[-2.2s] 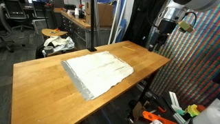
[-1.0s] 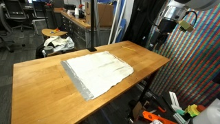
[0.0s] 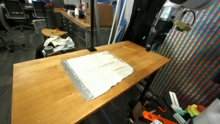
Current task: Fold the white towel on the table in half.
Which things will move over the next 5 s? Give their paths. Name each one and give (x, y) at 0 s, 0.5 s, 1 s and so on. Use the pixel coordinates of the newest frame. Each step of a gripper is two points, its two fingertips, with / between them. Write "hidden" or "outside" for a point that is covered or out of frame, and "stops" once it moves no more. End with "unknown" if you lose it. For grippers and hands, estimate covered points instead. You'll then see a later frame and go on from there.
gripper: (155, 50)/(148, 51) (143, 47)/(134, 49) (134, 52)/(125, 53) (132, 59)/(124, 60) (132, 63)/(124, 64) (130, 66)/(124, 67) (128, 66)/(126, 66) (125, 64)/(124, 64) (116, 68)/(116, 68) (119, 66)/(114, 70) (130, 57)/(121, 61)

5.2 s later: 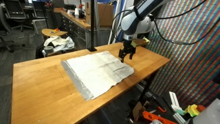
white towel: (97, 72) (97, 72) (97, 72) (97, 72) (97, 72) (97, 72) (97, 72) (97, 72) (94, 74) (91, 76) (90, 76)
gripper: (130, 59)/(123, 62) (128, 64)/(121, 66) (129, 65)/(122, 66) (128, 66)/(122, 67) (126, 67)/(120, 68) (123, 68)/(121, 68) (123, 66)/(122, 66) (117, 66)/(117, 66) (111, 68)/(111, 69) (100, 71)/(99, 72) (93, 75)/(93, 75)

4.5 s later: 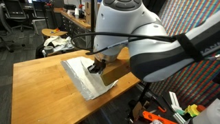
gripper: (99, 72)/(98, 72) (93, 75)/(92, 75) (100, 82)/(93, 87) (104, 85)/(94, 96) (101, 84)/(92, 94) (99, 79)/(90, 87) (106, 65)/(96, 71) (120, 50)/(110, 55) (125, 42)/(114, 47) (124, 45)/(114, 50) (117, 47)/(109, 49)

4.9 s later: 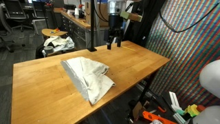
gripper: (118, 46)/(110, 49) (110, 51)/(100, 51) (110, 55)/(100, 56) (109, 59)/(99, 60) (108, 63)/(98, 63) (107, 66)/(100, 67) (105, 68)/(104, 68) (102, 63)/(100, 63) (92, 55)/(91, 55) (81, 55)/(78, 55) (97, 49)/(89, 51)

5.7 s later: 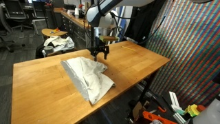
gripper: (105, 60)/(96, 62) (105, 64)/(96, 66) (103, 67)/(99, 68) (99, 63)/(98, 63) (90, 57)/(89, 58) (76, 57)/(74, 58) (69, 60)/(67, 60) (69, 61)/(63, 64) (77, 51)/(65, 57) (85, 45)/(74, 47) (86, 47)/(76, 48)

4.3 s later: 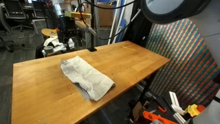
gripper: (81, 46)/(70, 50) (86, 46)/(76, 47) (86, 47)/(76, 48) (78, 47)/(66, 47) (78, 50)/(66, 51) (79, 59)/(68, 62) (78, 64)/(66, 66) (75, 68)/(63, 69) (70, 70)/(58, 70) (57, 75)/(43, 76) (44, 77)/(26, 79)

